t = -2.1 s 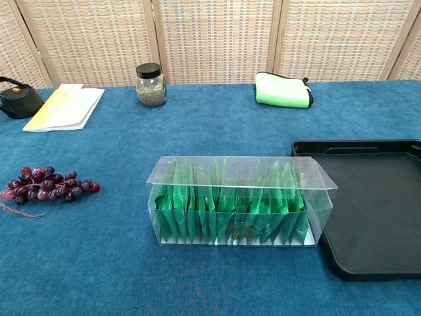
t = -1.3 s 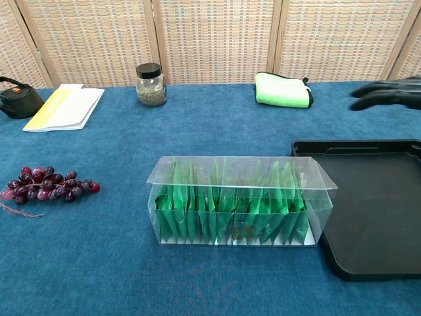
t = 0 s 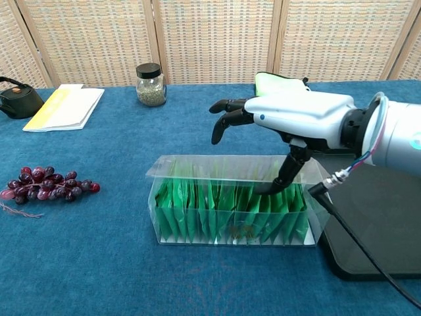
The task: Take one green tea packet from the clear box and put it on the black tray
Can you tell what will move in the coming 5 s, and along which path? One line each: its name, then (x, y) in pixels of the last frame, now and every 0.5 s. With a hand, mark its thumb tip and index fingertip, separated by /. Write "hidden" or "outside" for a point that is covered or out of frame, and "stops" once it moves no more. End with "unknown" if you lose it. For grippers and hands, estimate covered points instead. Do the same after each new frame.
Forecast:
clear plastic box with hinged lid: (239, 198) (237, 189) (237, 178) (237, 174) (239, 176) (241, 173) (241, 173) (241, 174) (241, 179) stops
five-fingered robot hand: (255, 190)/(214, 142) (239, 153)/(217, 132) (248, 123)/(232, 107) (253, 130)/(240, 135) (253, 135)/(245, 149) (255, 127)/(248, 147) (270, 151)/(233, 109) (265, 130)/(225, 79) (267, 117)/(230, 61) (262, 129)/(219, 75) (268, 180)/(217, 147)

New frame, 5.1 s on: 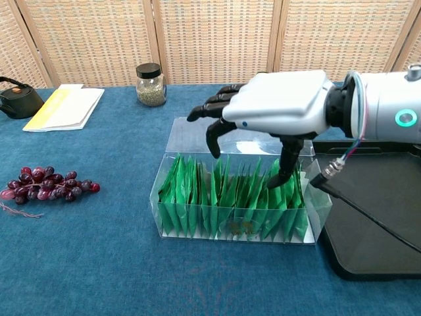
green tea packet: (248, 199) (248, 199) (248, 199) (248, 199) (248, 199) (248, 199) (248, 199) (249, 200) (248, 200) (247, 194) (245, 180)
five-fingered robot hand: (269, 186)/(217, 157) (269, 175)/(234, 155) (264, 165)/(238, 150) (261, 166)/(242, 154) (262, 169)/(250, 160) (262, 171)/(252, 164) (262, 169)/(256, 166) (261, 169)/(258, 167) (259, 169)/(256, 167) (258, 164)/(254, 162) (253, 149)/(250, 147)

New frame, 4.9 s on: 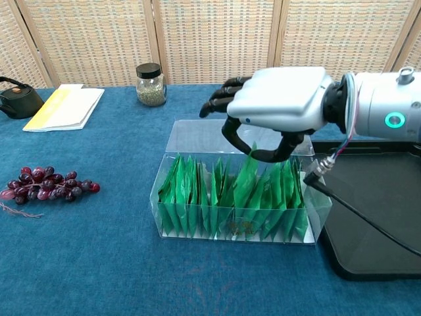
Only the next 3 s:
green tea packet: (245, 184) (252, 142) (306, 74) (405, 95) (411, 167) (389, 206) (389, 206)
five-fingered robot hand: (253, 154)/(250, 152) (263, 105)/(259, 102) (327, 36)/(323, 32) (420, 56)/(420, 51) (420, 126)/(413, 112) (420, 132)/(380, 74) outside

